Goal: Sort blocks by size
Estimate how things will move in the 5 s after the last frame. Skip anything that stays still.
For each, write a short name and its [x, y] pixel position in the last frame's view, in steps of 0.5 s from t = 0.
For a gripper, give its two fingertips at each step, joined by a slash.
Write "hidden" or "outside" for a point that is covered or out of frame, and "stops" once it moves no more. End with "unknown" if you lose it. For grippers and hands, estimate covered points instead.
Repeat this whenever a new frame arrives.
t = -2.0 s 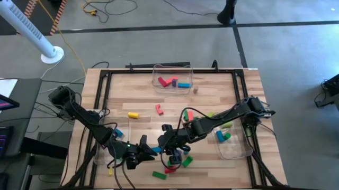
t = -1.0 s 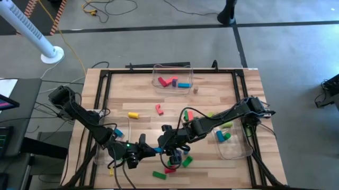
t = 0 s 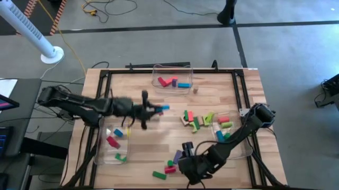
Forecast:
blue rectangular block: [163, 108] [166, 91] [168, 74] [167, 75] [166, 78] [166, 82] stops
robot's left gripper: [163, 109]/[163, 111] [168, 73]/[168, 75] [171, 73]/[171, 75] [168, 74]/[169, 76] [167, 75]/[168, 77] [166, 74]/[167, 79] [165, 75]/[166, 81] [143, 97]/[142, 103] [134, 108]/[134, 114] [141, 112]/[140, 118] [140, 110]/[140, 115]
robot's right gripper: [181, 167]/[179, 158] [182, 172]/[180, 163] [184, 174]/[182, 165] [183, 174]/[182, 165] [183, 174]/[182, 164] [183, 173]/[181, 164] [183, 173]/[181, 163] [181, 171]/[179, 161] [176, 165]/[175, 155] stops

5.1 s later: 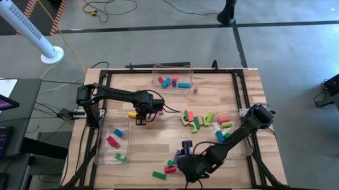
yellow cylinder: [133, 115] [129, 112] [118, 108] [111, 109] [112, 108] [118, 105] [122, 103] hidden [138, 102] [142, 105] [149, 95]
robot's left gripper: [140, 110]/[139, 115] [133, 109]/[133, 114] [135, 107]/[135, 113] [136, 93]/[137, 98] [119, 83]/[122, 87] [115, 90]/[117, 95] [121, 93]/[119, 97] [122, 95]/[120, 99] [136, 94]/[133, 98] [138, 100]/[137, 102] [146, 96]/[145, 98]

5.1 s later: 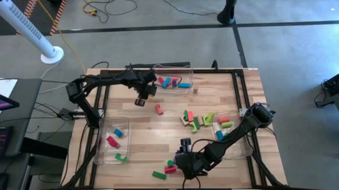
blue rectangular block: [166, 82] [166, 82] [166, 82] [166, 82] [163, 87] stops
yellow cylinder: [151, 93] [151, 89] [151, 86] [152, 87] [154, 92] [155, 95] [156, 95] [151, 101] [144, 114] [143, 129] [142, 136]
clear plastic bin: [173, 79] [173, 79] [173, 79] [173, 79] [172, 86] [172, 88] stops
coral rectangular block: [171, 80] [171, 80] [171, 80] [172, 80] [168, 89] [167, 92] stops
purple rectangular block: [174, 83] [174, 83] [174, 83] [174, 83] [170, 93] stops
blue rectangular block: [184, 85] [184, 85] [184, 85] [184, 84] [175, 99] [173, 104] stops
robot's left gripper: [148, 95]/[147, 97] [147, 88]/[146, 95] [145, 88]/[145, 94] [144, 93]/[143, 99] [144, 95]/[143, 98] [144, 95]/[143, 98] [144, 95]/[143, 98] [151, 91]/[149, 96] [149, 113]/[147, 118] [149, 126]/[147, 131] [143, 135]/[141, 140]
robot's right gripper: [177, 162]/[176, 153] [178, 162]/[176, 153] [177, 161]/[176, 152] [177, 161]/[176, 152] [178, 162]/[177, 153] [178, 161]/[177, 153] [178, 161]/[177, 153] [178, 160]/[177, 152] [174, 154]/[174, 145] [167, 149]/[167, 140] [157, 144]/[158, 135]

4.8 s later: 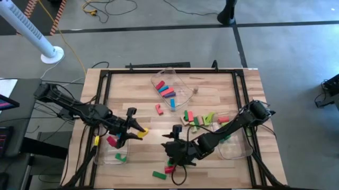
yellow cylinder: [143, 133] [141, 139] [144, 140] [146, 141] [147, 141] [148, 141] [149, 141] [154, 142] [167, 142] [192, 138] [215, 138]
robot's left gripper: [145, 132]/[143, 138] [143, 139]/[141, 144] [146, 141]/[144, 146] [146, 141]/[144, 146] [149, 142]/[147, 147] [149, 142]/[147, 147] [150, 141]/[148, 147] [150, 141]/[148, 147] [149, 146]/[147, 152] [150, 149]/[147, 155] [150, 149]/[147, 155]
robot's right gripper: [162, 144]/[163, 136] [153, 142]/[155, 133] [150, 146]/[152, 134] [148, 147]/[149, 134] [147, 145]/[148, 132] [148, 143]/[149, 134] [149, 143]/[150, 136] [153, 144]/[154, 138] [167, 145]/[168, 139] [195, 140]/[197, 134] [218, 141]/[221, 136]

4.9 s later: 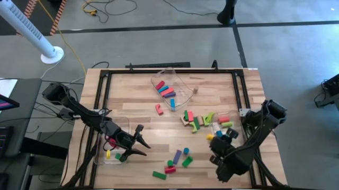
yellow cylinder: [212, 138] [223, 138] [225, 141] hidden hidden hidden hidden [230, 147] stops
robot's right gripper: [214, 141]/[217, 136] [228, 142]/[232, 137] [229, 146]/[233, 140] [229, 146]/[234, 140] [224, 143]/[229, 137] [207, 144]/[210, 137] [193, 136]/[197, 128] [188, 128]/[191, 121] [191, 129]/[194, 122] stops

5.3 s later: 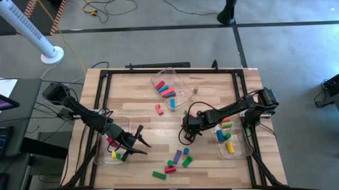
robot's left gripper: [151, 148]/[148, 154] [151, 148]/[148, 154] [151, 148]/[148, 154] [151, 148]/[148, 154] [152, 146]/[149, 151] [154, 140]/[152, 146] [155, 140]/[152, 145] [158, 144]/[156, 148] [162, 149]/[160, 153] stops
robot's right gripper: [188, 130]/[191, 126] [188, 132]/[191, 125] [186, 130]/[190, 124] [186, 131]/[188, 128] [183, 135]/[184, 133] [175, 140]/[176, 137] [167, 148]/[167, 145] [163, 150]/[162, 147] stops

